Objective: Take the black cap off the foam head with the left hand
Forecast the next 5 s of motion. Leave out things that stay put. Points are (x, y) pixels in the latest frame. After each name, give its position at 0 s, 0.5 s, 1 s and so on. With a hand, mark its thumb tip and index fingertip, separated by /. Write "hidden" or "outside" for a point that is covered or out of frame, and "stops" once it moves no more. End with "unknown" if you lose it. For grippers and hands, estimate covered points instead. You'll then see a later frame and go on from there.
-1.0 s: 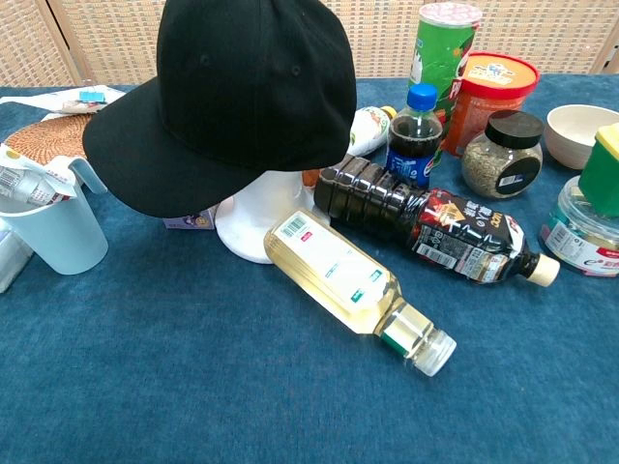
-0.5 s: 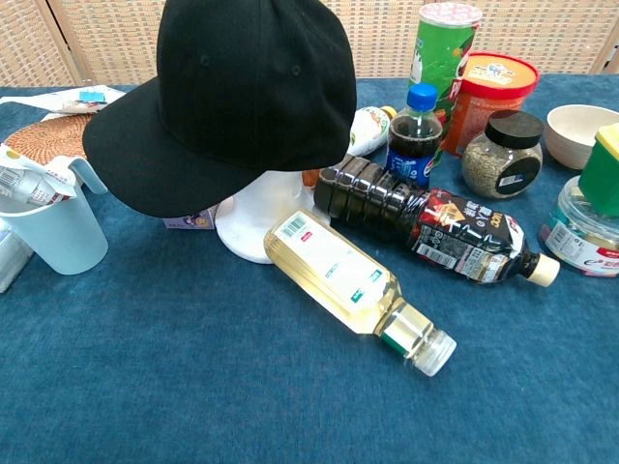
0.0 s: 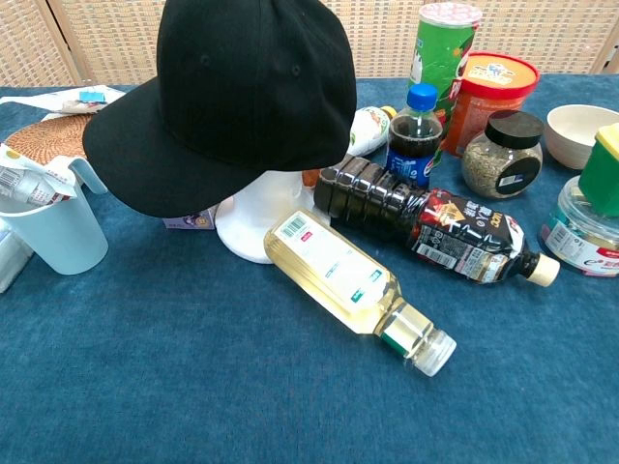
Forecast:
black baseball cap: (228, 102) (228, 102) (228, 102) (228, 102) (232, 100) (239, 93) (222, 79) (210, 51) (218, 13) (226, 1) (290, 4)
white foam head: (251, 118) (251, 118) (251, 118) (251, 118) (254, 116) (261, 113) (253, 115) (247, 118) (239, 122) stops
left robot hand: outside (6, 193)/(0, 34) (79, 189)/(57, 27) (106, 185)/(90, 31) (132, 181)/(124, 32) (140, 165)/(145, 37) (112, 138)/(129, 66) (94, 79)/(110, 39) (97, 13)/(113, 6) outside outside

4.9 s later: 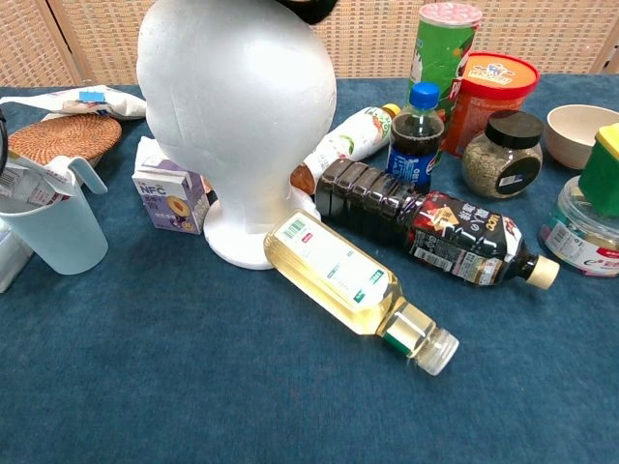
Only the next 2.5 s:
black baseball cap: (290, 4) hidden (44, 2) (67, 51) (81, 105) (85, 126)

